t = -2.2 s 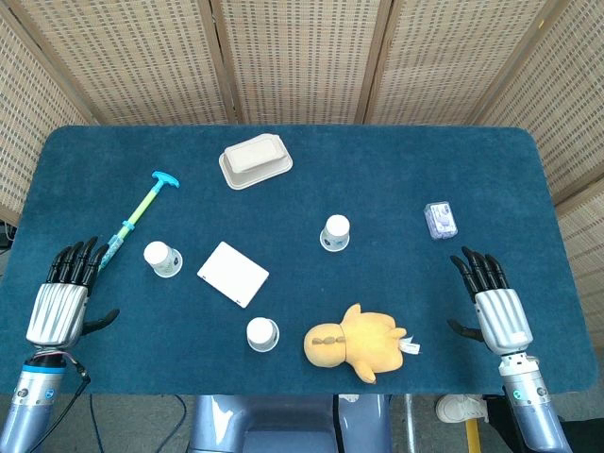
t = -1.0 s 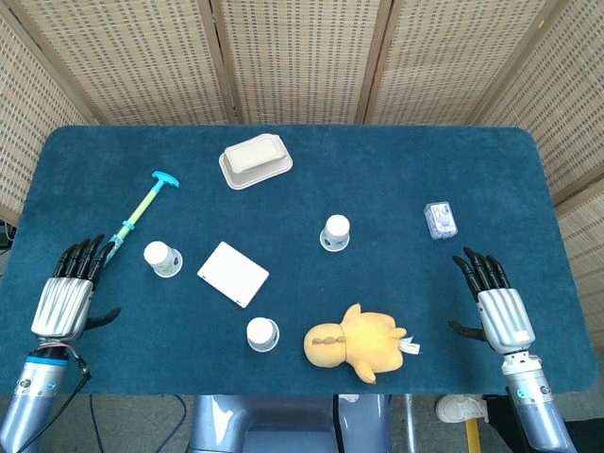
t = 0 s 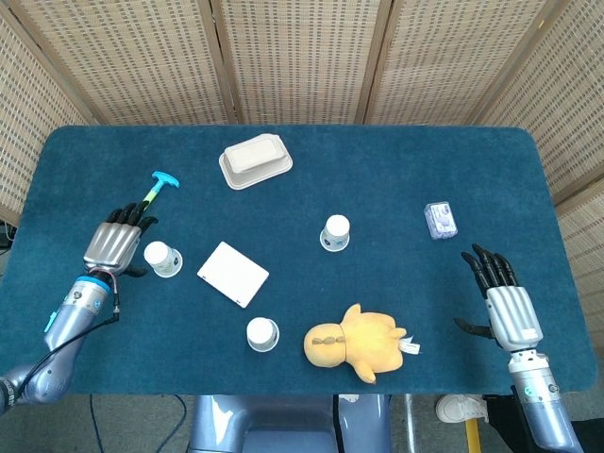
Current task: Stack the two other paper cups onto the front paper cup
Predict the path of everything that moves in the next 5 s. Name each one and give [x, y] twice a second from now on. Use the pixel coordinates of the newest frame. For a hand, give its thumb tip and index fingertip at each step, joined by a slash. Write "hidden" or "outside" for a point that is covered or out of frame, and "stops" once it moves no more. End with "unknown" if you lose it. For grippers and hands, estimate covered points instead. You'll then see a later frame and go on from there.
white paper cup: [163, 260] [163, 260] [164, 259] [168, 254] [210, 279] [243, 311] [251, 324] [257, 325] [261, 332] stops
left robot hand: [146, 272]/[157, 221] [151, 272]/[162, 229] [153, 271]/[162, 234] [157, 268]/[165, 235] [197, 290]/[211, 260] [229, 319]/[246, 292] [236, 331]/[254, 304] [240, 331]/[261, 302] [241, 333]/[268, 289] [176, 318]/[188, 266] [133, 312]/[134, 258]
right robot hand: [455, 319]/[462, 253] [456, 318]/[464, 252] [457, 318]/[464, 252] [456, 318]/[464, 252] [455, 318]/[463, 252] [458, 317]/[468, 250] [461, 315]/[472, 249] [462, 315]/[474, 248] [462, 315]/[475, 248] [459, 315]/[469, 250] [440, 306]/[440, 246]

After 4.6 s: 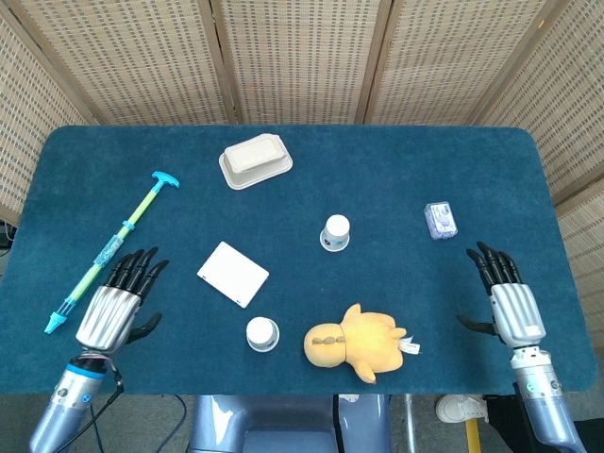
white paper cup: [335, 233] [335, 233] [335, 233] [335, 233] [335, 233] [333, 234] [327, 240] [313, 271] [305, 301] [295, 316] [281, 326]
left robot hand: [160, 314]/[168, 261] [126, 311]/[126, 258] [128, 310]/[127, 256] [129, 309]/[129, 255] [130, 309]/[131, 256] [132, 309]/[134, 257] [133, 309]/[135, 256] [134, 311]/[136, 258] [136, 313]/[139, 260] stops
right robot hand: [458, 315]/[467, 250] [435, 304]/[433, 245] [390, 271]/[382, 219] [357, 252]/[344, 206] [346, 251]/[333, 211] [341, 248]/[331, 216] [334, 252]/[325, 223] [322, 285]/[311, 255] [316, 314]/[302, 285] [307, 329]/[291, 299] [295, 339]/[275, 311]

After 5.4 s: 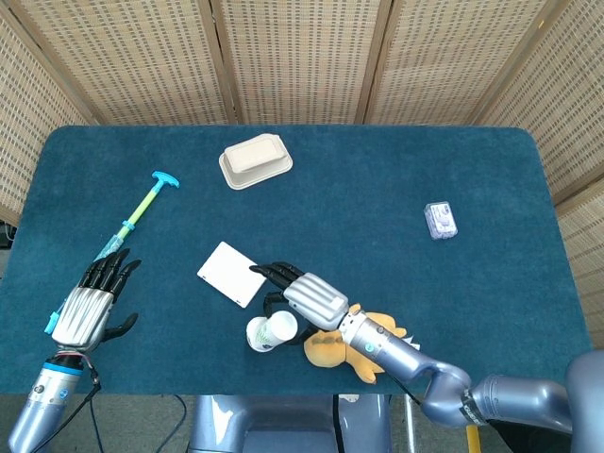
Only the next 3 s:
white paper cup: [275, 329] [270, 328] [267, 329] [261, 329] stops
left robot hand: [137, 314]/[141, 261] [137, 314]/[140, 261] [136, 314]/[140, 261] [137, 314]/[141, 261] [135, 313]/[138, 260] [133, 311]/[135, 256] [130, 312]/[126, 252]
right robot hand: [288, 342]/[268, 315] [283, 340]/[263, 314] [279, 342]/[257, 314] [275, 339]/[248, 303] [307, 322]/[276, 279] [362, 304]/[339, 251] [417, 309]/[408, 249]

